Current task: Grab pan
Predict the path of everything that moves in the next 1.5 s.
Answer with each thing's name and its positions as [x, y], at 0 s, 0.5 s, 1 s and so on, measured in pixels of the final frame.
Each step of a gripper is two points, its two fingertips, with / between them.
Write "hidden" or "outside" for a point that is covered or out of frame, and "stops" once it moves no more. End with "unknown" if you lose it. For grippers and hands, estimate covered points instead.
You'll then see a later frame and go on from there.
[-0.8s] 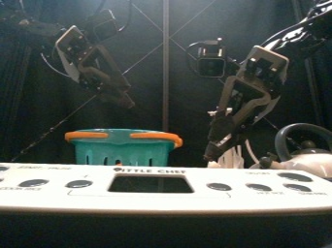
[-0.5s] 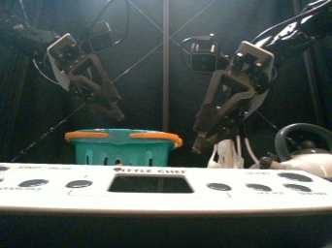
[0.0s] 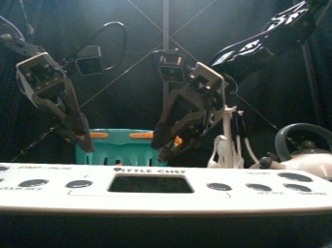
left gripper: [91, 151]/[87, 137] [75, 154]/[75, 144] [67, 149]/[68, 142] [61, 142]/[63, 137]
right gripper: [155, 148]/[161, 161] [124, 163]/[140, 172] [118, 169]/[134, 176] [119, 172]/[131, 177]

